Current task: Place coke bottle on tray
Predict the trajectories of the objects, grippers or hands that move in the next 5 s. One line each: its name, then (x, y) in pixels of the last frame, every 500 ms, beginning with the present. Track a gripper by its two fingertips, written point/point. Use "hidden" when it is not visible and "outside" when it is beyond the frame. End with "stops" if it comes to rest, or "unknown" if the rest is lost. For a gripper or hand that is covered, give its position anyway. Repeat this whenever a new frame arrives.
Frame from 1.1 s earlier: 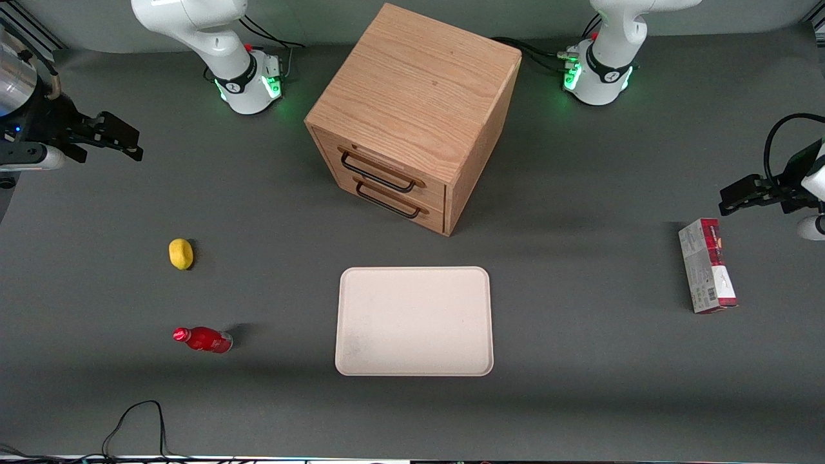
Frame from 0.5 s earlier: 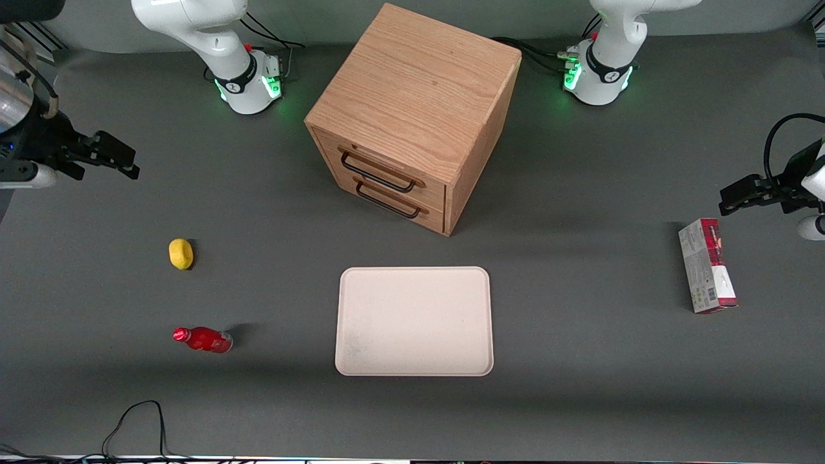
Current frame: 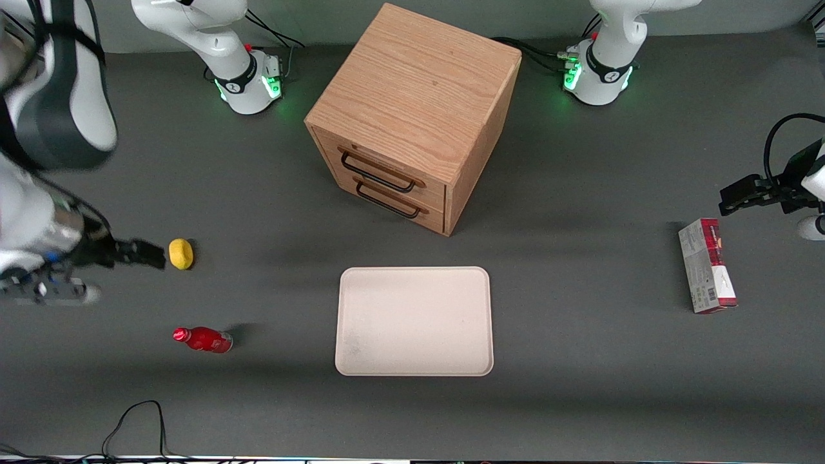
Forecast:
red coke bottle: (205, 339) (205, 339) (205, 339) (205, 339) (203, 342) (208, 343) (254, 328) (300, 312) (327, 312) (341, 324) (355, 335)
gripper: (115, 260)/(161, 261) (154, 331)/(196, 328) (162, 345)/(203, 340) (170, 340)/(208, 335) (183, 340)/(198, 338) (170, 339)/(186, 339) (165, 304)/(183, 307) (276, 287)/(294, 292) (333, 315)/(349, 318) (342, 320)/(358, 322) (333, 324)/(365, 328)

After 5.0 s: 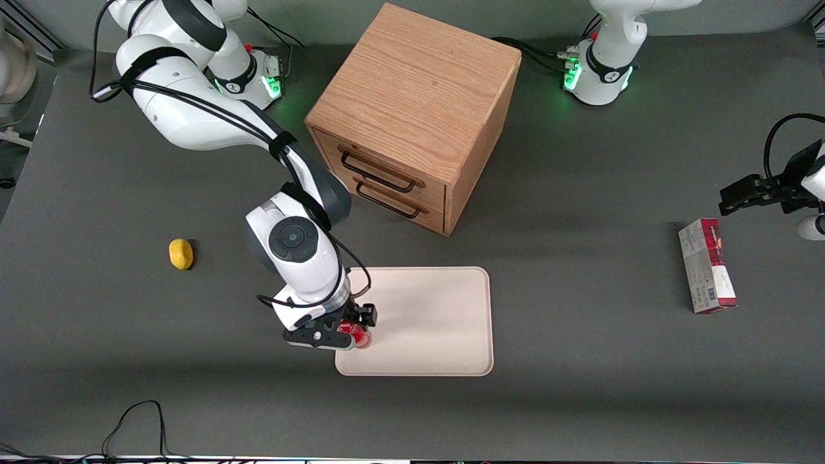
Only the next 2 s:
gripper: (333, 324)/(365, 328) (303, 316)/(346, 319) (174, 274)/(222, 273) (113, 207)/(160, 210) (103, 180)/(149, 182)

